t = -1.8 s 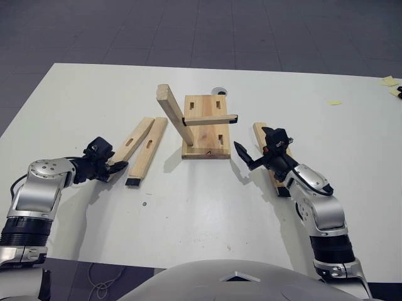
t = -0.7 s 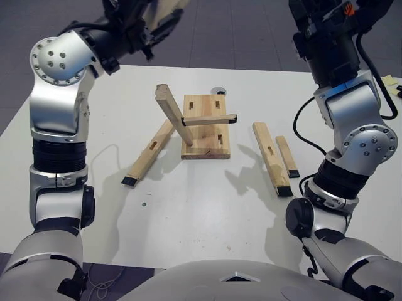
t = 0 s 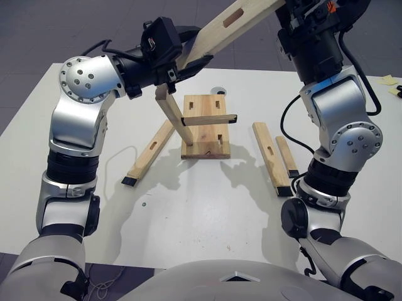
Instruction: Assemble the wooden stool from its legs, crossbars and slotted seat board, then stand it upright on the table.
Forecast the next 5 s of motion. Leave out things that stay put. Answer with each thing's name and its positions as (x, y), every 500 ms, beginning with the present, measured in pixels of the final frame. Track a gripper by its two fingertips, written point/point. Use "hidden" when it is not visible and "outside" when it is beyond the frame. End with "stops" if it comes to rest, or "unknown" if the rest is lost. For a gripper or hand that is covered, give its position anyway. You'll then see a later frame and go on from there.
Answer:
wooden stool leg: (175, 115) (175, 115) (175, 115) (175, 115) (183, 121) (191, 127) (190, 126) (190, 125) (194, 126) (198, 127) (198, 127)
short wooden crossbar: (210, 120) (210, 120) (210, 120) (210, 120) (216, 121) (222, 122) (222, 121) (222, 120) (225, 121) (228, 121) (229, 120)
wooden stool leg: (237, 16) (242, 18) (266, 29) (289, 41) (301, 55) (296, 70) (281, 85) (268, 97) (264, 99) (260, 101) (261, 100)
left gripper: (201, 29)/(214, 57) (207, 31)/(219, 60) (193, 51)/(202, 80) (178, 72)/(185, 101) (191, 92)/(196, 126) (206, 102)/(212, 138) (198, 99)/(208, 125) (193, 97)/(205, 115) (196, 100)/(209, 115) (200, 100)/(214, 116) (201, 100)/(214, 116)
right gripper: (273, 0)/(301, 0) (276, 0)/(286, 0) (297, 3)/(304, 5) (317, 7)/(322, 11) (324, 20)/(330, 24) (313, 40)/(321, 42) (286, 60)/(298, 61) (263, 77)/(279, 76) (257, 81)/(273, 79) (251, 83)/(268, 81) (252, 82)/(269, 79)

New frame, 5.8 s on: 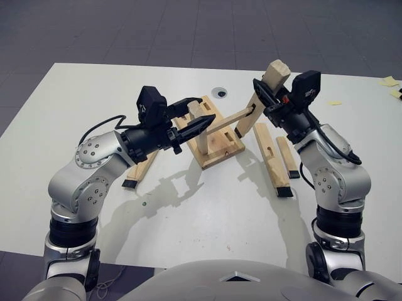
wooden stool leg: (262, 98) (260, 100) (257, 102) stops
left gripper: (202, 100)/(215, 115) (202, 99)/(215, 115) (201, 99)/(214, 115) (201, 98)/(213, 115) (201, 97)/(213, 113) (202, 96)/(213, 112) (202, 96)/(213, 112) (203, 95)/(214, 111) (202, 95)/(214, 111) (199, 100)/(211, 116) (195, 113)/(210, 128)
right gripper: (254, 79)/(271, 77) (252, 81)/(270, 78) (251, 82)/(268, 80) (251, 79)/(267, 77) (256, 60)/(270, 59) (261, 40)/(273, 42) outside (268, 1)/(277, 2) (279, 8)/(289, 9) (280, 16)/(289, 17) (297, 3)/(305, 4)

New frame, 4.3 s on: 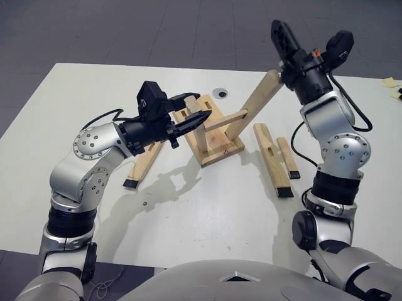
slotted wooden seat board: (208, 130) (208, 130) (207, 130) (207, 130) (205, 130) (204, 129) (200, 131) (197, 133) (200, 136) (200, 140) (196, 148)
wooden stool leg: (197, 124) (199, 124) (200, 124) (199, 124) (197, 123) (194, 122) (175, 122) (160, 120) (165, 123) (166, 128) (154, 130)
short wooden crossbar: (225, 120) (226, 120) (227, 119) (226, 119) (224, 118) (222, 118) (206, 124) (194, 129) (200, 132) (198, 136) (181, 142)
wooden stool leg: (254, 105) (255, 103) (255, 102) (255, 102) (253, 102) (250, 102) (238, 114) (228, 124) (235, 125) (232, 131) (211, 146)
left gripper: (200, 95)/(212, 111) (196, 108)/(211, 123) (197, 107)/(215, 126) (192, 71)/(218, 90) (178, 38)/(208, 48) (175, 42)/(203, 47) (122, 54)/(163, 54) (83, 77)/(132, 75) (105, 103)/(150, 105) (121, 111)/(161, 117) (117, 97)/(151, 105)
right gripper: (273, 21)/(282, 22) (291, 8)/(299, 9) (295, 0)/(304, 1) (286, 0)/(296, 0) outside (317, 40)/(332, 4) (272, 64)/(292, 49) (246, 86)/(275, 87) (247, 106)/(275, 103) (242, 120)/(269, 112) (236, 120)/(263, 109)

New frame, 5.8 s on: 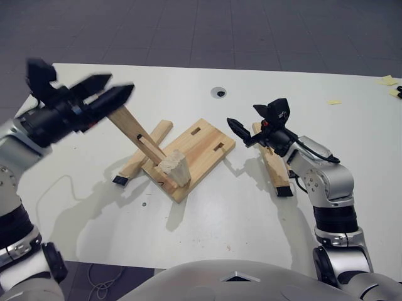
slotted wooden seat board: (189, 159) (198, 152) (225, 136) (224, 142) (224, 144) (224, 145) (220, 146) (214, 149) (209, 150) (201, 150) (201, 150)
wooden stool leg: (136, 134) (150, 120) (187, 95) (188, 91) (191, 89) (192, 88) (200, 85) (211, 80) (217, 81) (223, 85) (223, 85)
short wooden crossbar: (154, 151) (166, 137) (206, 118) (194, 114) (194, 111) (193, 110) (192, 105) (190, 98) (193, 95) stops
wooden stool leg: (177, 169) (182, 156) (224, 132) (197, 134) (190, 131) (187, 130) (179, 120) (168, 104) (166, 95) (166, 88) (166, 88)
left gripper: (112, 75)/(134, 85) (134, 65)/(161, 83) (174, 57)/(203, 78) outside (170, 39)/(202, 70) (172, 60)/(204, 91) (158, 68)/(197, 91) (130, 48)/(178, 56) (94, 8)/(145, 8) (77, 41)/(122, 40) (59, 48)/(110, 47)
right gripper: (227, 119)/(253, 105) (225, 117)/(251, 106) (227, 125)/(247, 107) (210, 144)/(234, 124) (236, 138)/(260, 121) (244, 132)/(270, 118) (248, 128)/(278, 116) (253, 130)/(285, 118) (241, 153)/(262, 133) (233, 161)/(255, 144) (266, 161)/(294, 156)

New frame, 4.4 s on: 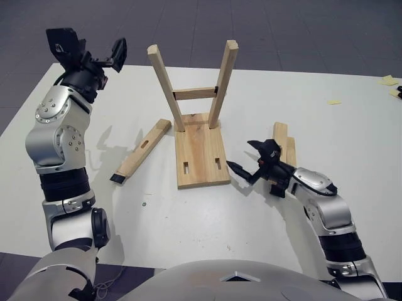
wooden stool leg: (278, 160) (278, 160) (276, 159) (271, 158) stops
short wooden crossbar: (291, 158) (291, 158) (290, 158) (292, 159) (291, 158) (335, 95) (254, 13) (222, 30) (207, 27) (180, 10) (160, 34)
left gripper: (80, 40)/(124, 38) (63, 46)/(113, 46) (49, 51)/(104, 51) (55, 54)/(109, 54) (59, 55)/(112, 56) (68, 24)/(113, 20) (210, 0)/(245, 0) (232, 0)/(251, 0) (207, 0)/(223, 0) (160, 0)/(178, 0) (138, 27)/(154, 27)
right gripper: (226, 161)/(247, 142) (260, 161)/(286, 154) (285, 160)/(316, 161) (282, 161)/(310, 161) (285, 161)/(298, 161) (327, 107)/(342, 108) (247, 26)/(268, 13) (220, 49)/(239, 35) (219, 57)/(238, 42) (222, 60)/(245, 43) (231, 63)/(262, 43)

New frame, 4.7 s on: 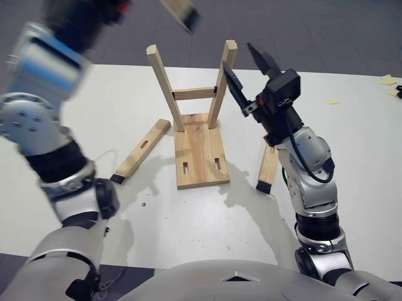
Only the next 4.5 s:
short wooden crossbar: (170, 3) (154, 54) (139, 105) (134, 126) (134, 127) (135, 128) (136, 129) stops
left gripper: (141, 0)/(160, 0) (135, 44)/(150, 45) (129, 89)/(140, 89) (128, 107)/(137, 108) (129, 109)/(138, 110) (131, 110)/(139, 111) (130, 110)/(138, 112) (131, 113)/(138, 114) (134, 131)/(147, 131) (133, 136)/(155, 141)
right gripper: (223, 61)/(247, 43) (237, 64)/(272, 43) (251, 67)/(297, 44) (256, 68)/(307, 44) (255, 68)/(307, 43) (255, 67)/(307, 43) (256, 65)/(308, 41) (258, 61)/(311, 37) (259, 57)/(314, 32) (260, 56)/(314, 31)

